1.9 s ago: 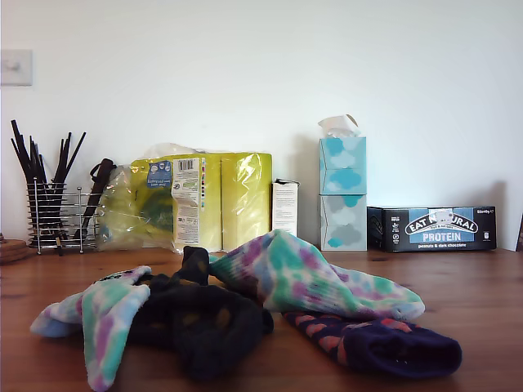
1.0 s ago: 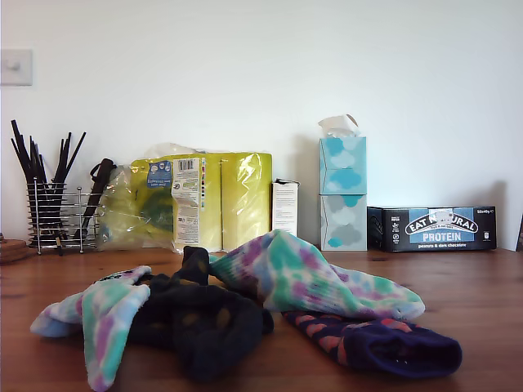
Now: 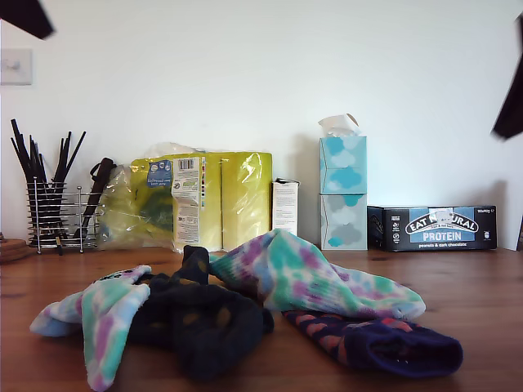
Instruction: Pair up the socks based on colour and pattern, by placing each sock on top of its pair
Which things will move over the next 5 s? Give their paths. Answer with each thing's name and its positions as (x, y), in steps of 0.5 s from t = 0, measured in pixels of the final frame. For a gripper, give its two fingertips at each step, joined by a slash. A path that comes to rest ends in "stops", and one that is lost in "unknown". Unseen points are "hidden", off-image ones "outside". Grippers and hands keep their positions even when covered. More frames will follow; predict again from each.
pastel tie-dye sock: (304, 279) (304, 279) (303, 280) (290, 283) (277, 286) (233, 297) (182, 309) (177, 310) stops
pastel tie-dye sock: (98, 314) (98, 314) (98, 314) (98, 314) (98, 314) (71, 313) (34, 312) (30, 311) stops
dark sock with mustard spots: (195, 317) (195, 317) (194, 317) (193, 318) (191, 319) (154, 322) (103, 325) (95, 326) stops
navy sock with pink pattern: (360, 327) (360, 327) (360, 327) (361, 326) (362, 326) (362, 326) (360, 327) (351, 335) (343, 343) (339, 343) (357, 343)
left gripper: (49, 35)/(47, 35) (202, 118)/(199, 118) (300, 216)/(297, 214) (271, 232)/(270, 230) (241, 248)/(242, 245) (195, 268)/(197, 264) (147, 285)/(150, 281) (142, 286)/(145, 282) stops
right gripper: (499, 136)/(495, 132) (482, 167)/(477, 163) (495, 178)/(489, 173) (485, 177)/(480, 172) (475, 177)/(470, 172) (432, 229)/(426, 223) (378, 308)/(372, 302) (376, 356)/(370, 348) (379, 387)/(370, 377) (334, 309)/(330, 301) (345, 317)/(340, 310)

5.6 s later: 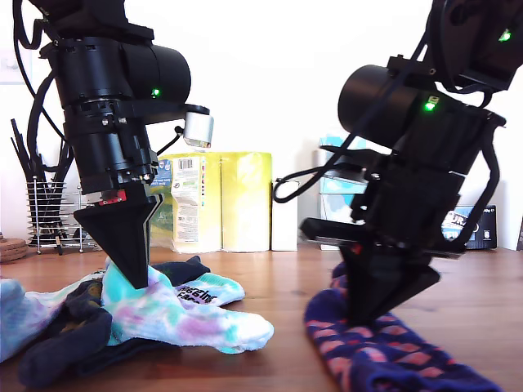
pastel tie-dye sock: (177, 310) (177, 310) (246, 298) (287, 286) (282, 301) (282, 301) (282, 301) (237, 312) (177, 327) (177, 329) (188, 328)
pastel tie-dye sock: (29, 310) (29, 310) (36, 309) (38, 309) (38, 309) (38, 309) (38, 309) (31, 307) (21, 304) stops
dark sock with mustard spots: (93, 326) (93, 326) (151, 316) (177, 312) (177, 312) (174, 312) (168, 312) (120, 317) (62, 323) (62, 323) (69, 323)
navy sock with pink pattern: (378, 343) (409, 344) (414, 340) stops
left gripper: (141, 287)/(145, 283) (141, 287)/(145, 283) (214, 266)/(215, 262) (255, 258)/(256, 254) (224, 251)/(227, 247) (191, 238)/(195, 233) (157, 294)/(163, 287) (89, 324)/(96, 317) (22, 327)/(30, 321) (36, 313)/(43, 307) (60, 294)/(66, 288)
right gripper: (357, 327)/(352, 320) (388, 327)/(383, 321) (396, 186)/(391, 181) (399, 165)/(394, 160) (394, 169)/(389, 164) (390, 167)/(385, 162) (383, 163)/(378, 159) (377, 197)/(373, 192) (334, 242)/(329, 235) (280, 269)/(266, 260) (276, 282)/(256, 270)

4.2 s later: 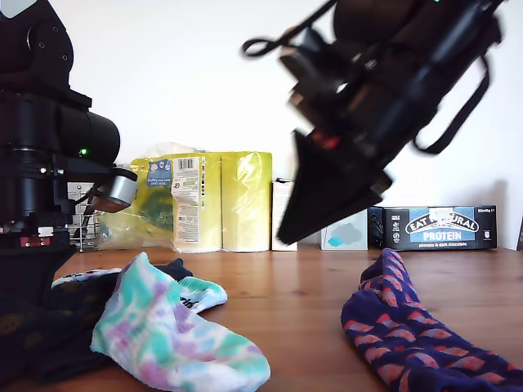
pastel tie-dye sock: (168, 329) (186, 328) (188, 328) (188, 328) (188, 328) (188, 328) (188, 329) (209, 302) (239, 264) (280, 264) (307, 291)
dark sock with mustard spots: (56, 323) (67, 323) (69, 323) (69, 323) (69, 323) (69, 323) (69, 323) (80, 322) (97, 319) (102, 318) (102, 318)
left gripper: (16, 328)/(25, 322) (56, 297)/(62, 291) outside outside outside outside outside outside outside outside outside
right gripper: (285, 243)/(279, 237) (274, 295)/(252, 283) (281, 259)/(263, 248) (290, 213)/(279, 205) (265, 224)/(258, 217) (227, 333)/(220, 325) (226, 382)/(219, 374) (261, 317)/(254, 310) (306, 217)/(300, 212) (350, 211)/(343, 206) (379, 262)/(366, 252)

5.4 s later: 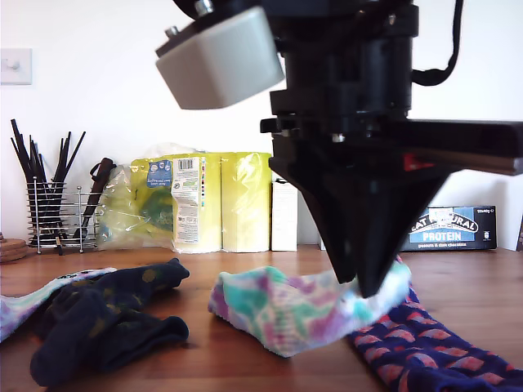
pastel tie-dye sock: (304, 307) (309, 315) (314, 323) (315, 327) (315, 327) (315, 327) (313, 328) (295, 330) (264, 334) (234, 337) (234, 337)
right gripper: (369, 295)/(346, 280) (363, 264)/(348, 253) (357, 233)/(351, 226) (347, 274)/(345, 269) (350, 309)/(347, 303) (354, 311)/(351, 305) (360, 313)/(356, 307) (345, 307)/(341, 301) (314, 295)/(310, 289) (284, 283)/(280, 278) (301, 128)/(297, 123)

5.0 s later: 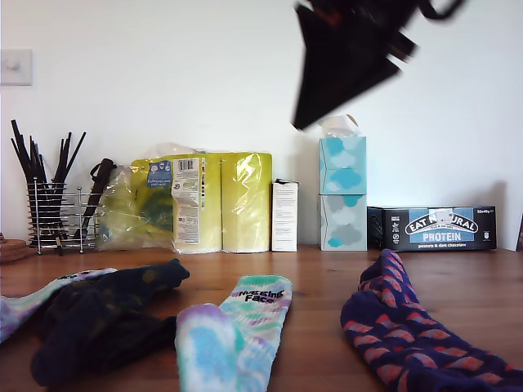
pastel tie-dye sock: (18, 304) (18, 304) (18, 304) (21, 290) (84, 239) (185, 173) (243, 160) (245, 188) (260, 163) (252, 197) (244, 231)
left gripper: outside outside (8, 299)/(0, 299) (8, 281)/(5, 280) (79, 192)/(73, 192) (186, 87)/(180, 89) (260, 59)/(254, 62) (277, 95)/(270, 99) (280, 65)/(274, 69) (262, 115)/(255, 118) (244, 165)/(236, 167)
right gripper: (301, 128)/(297, 123) (342, 149)/(337, 143) (334, 131)/(327, 124) (333, 131)/(327, 123) (334, 133)/(328, 125) (336, 134)/(329, 127) (337, 136)/(330, 128) (337, 136)/(330, 128) (341, 133)/(334, 126) (381, 108)/(374, 100) (421, 82)/(415, 75)

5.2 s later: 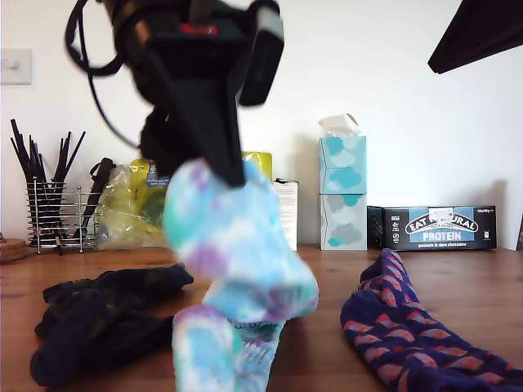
pastel tie-dye sock: (234, 338) (234, 338) (234, 338) (234, 338) (234, 338) (236, 336) (243, 328) stops
pastel tie-dye sock: (241, 245) (306, 327) (323, 343) (323, 343) (323, 343) (324, 341) (322, 331) stops
left gripper: (237, 185)/(228, 186) (208, 228)/(189, 255) (256, 233)/(247, 244) (263, 267)/(263, 265) (255, 288)/(257, 284) (259, 299)/(261, 295) (262, 294)/(264, 290) (258, 237)/(261, 233) (183, 229)/(182, 228) (114, 232)/(103, 235) (139, 224)/(102, 229)

